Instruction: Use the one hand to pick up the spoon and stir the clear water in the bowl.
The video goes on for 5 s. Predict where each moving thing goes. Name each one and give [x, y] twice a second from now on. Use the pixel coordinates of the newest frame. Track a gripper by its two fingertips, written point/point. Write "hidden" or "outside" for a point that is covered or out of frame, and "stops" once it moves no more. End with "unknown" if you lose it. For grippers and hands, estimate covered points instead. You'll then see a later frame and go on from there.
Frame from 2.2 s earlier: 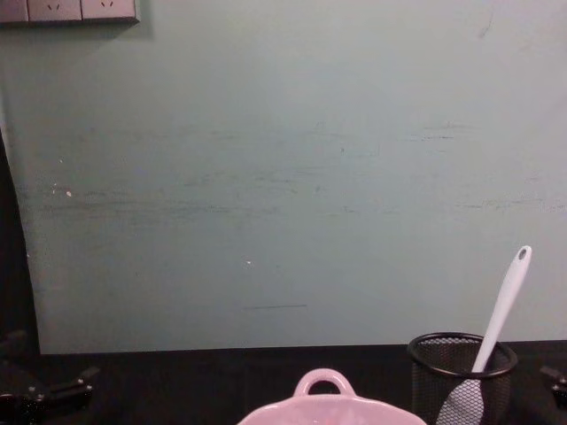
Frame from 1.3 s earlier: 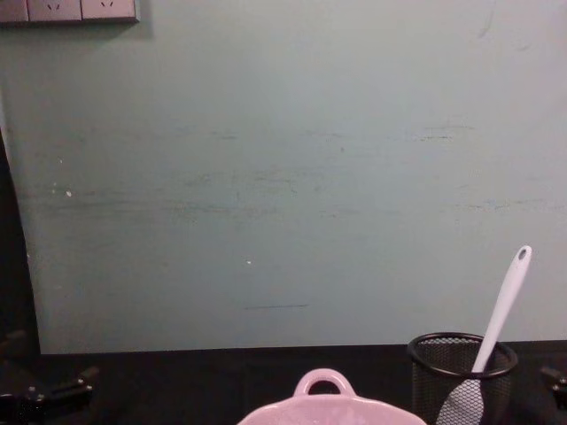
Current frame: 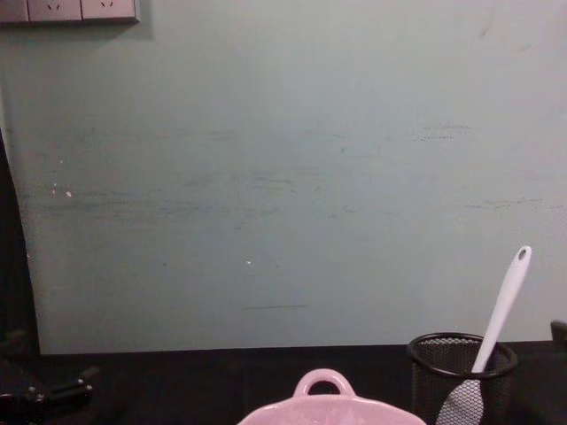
white silicone spatula: [485, 343] [485, 343] [485, 343] [485, 343] [485, 343] [485, 343] [485, 342] [483, 342] [489, 315] [498, 226] [467, 145]
robot's right gripper: [561, 329]/outside [542, 272]/outside [504, 273]/[563, 303] [468, 274]/[527, 302] [466, 269]/[523, 298] [472, 272]/[528, 302] [479, 276]/[519, 297] [495, 284]/[508, 291] [502, 266]/[511, 270] [517, 151]/[525, 154] [487, 56]/[495, 59]

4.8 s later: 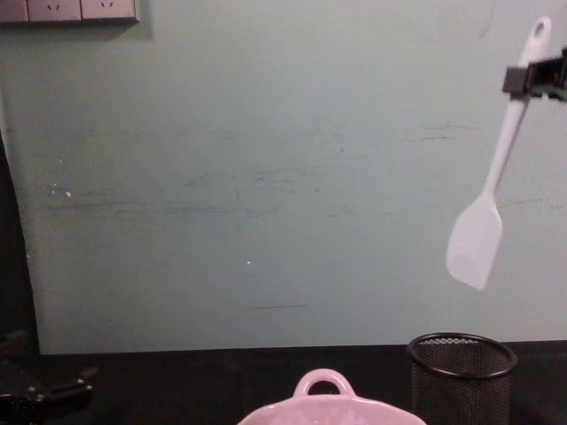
white silicone spatula: [499, 153] [422, 158] [360, 257] [336, 325] [311, 366] [292, 374] [315, 359] [349, 367] [322, 384] [295, 377] [335, 357]
robot's right gripper: [511, 74]/[519, 77] [421, 72]/[429, 74] [355, 191]/[363, 189] [332, 259]/[340, 254] [303, 301]/[312, 296] [280, 307]/[288, 302] [304, 294]/[313, 289] [347, 297]/[356, 292] [314, 321]/[323, 316] [264, 303]/[274, 299] [311, 280]/[320, 276]

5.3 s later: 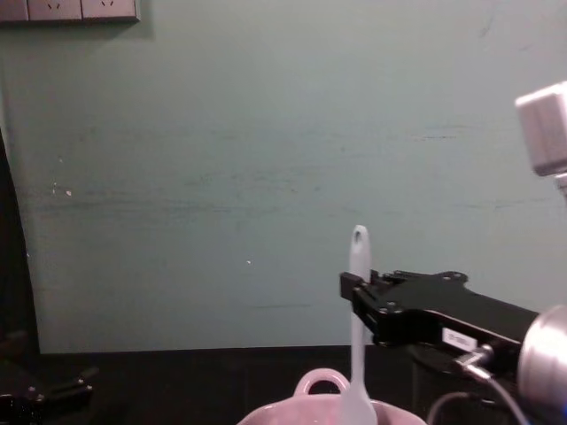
white silicone spatula: [359, 345] [337, 375] [295, 370] [292, 364] [313, 373] [333, 382] [335, 369] [332, 350] [361, 348] [351, 372] [317, 383]
robot's right gripper: [350, 283]/[359, 279] [336, 314]/[345, 310] [277, 303]/[287, 299] [294, 277]/[304, 274] [346, 274]/[355, 270] [335, 305]/[345, 302] [283, 309]/[293, 307] [299, 286]/[310, 284] [352, 279]/[362, 276] [352, 300]/[362, 298] [297, 317]/[307, 314]

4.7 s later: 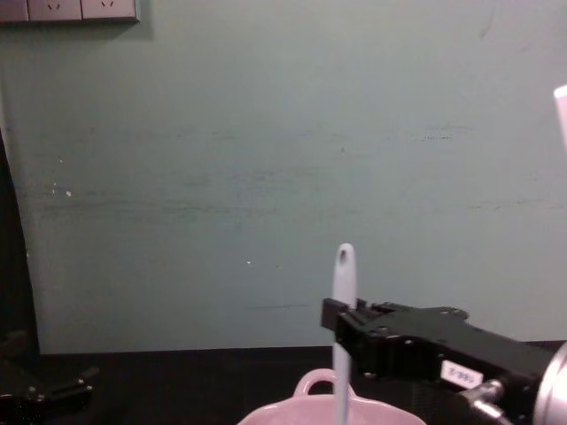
white silicone spatula: [340, 383] [301, 382] [332, 363] [368, 362] [395, 347] [415, 347] [431, 303] [449, 244] [499, 234] [506, 261] [507, 291]
robot's right gripper: [326, 310]/[336, 308] [285, 314]/[296, 312] [316, 295]/[326, 293] [352, 292]/[362, 291] [377, 270]/[387, 269] [409, 270]/[419, 269] [439, 260]/[449, 259] [464, 165]/[473, 167] [528, 165]/[537, 169] [537, 195]/[545, 201] [531, 237]/[540, 242]

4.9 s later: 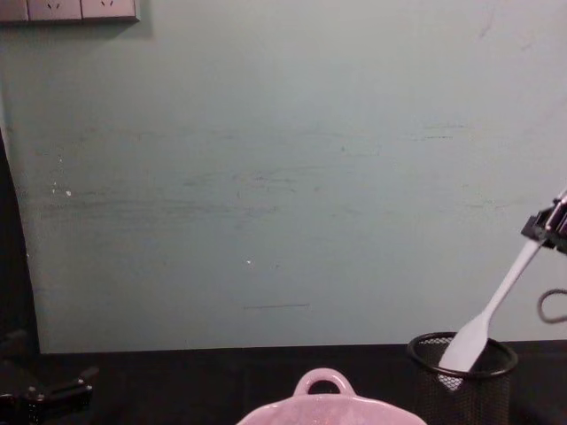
white silicone spatula: [508, 287] [502, 307] [497, 328] [492, 348] stops
robot's right gripper: [533, 227]/[542, 232] [526, 263]/[535, 268] [528, 277]/[537, 282] [521, 273]/[541, 284] [505, 262]/[556, 289] [535, 262]/outside outside outside outside stops

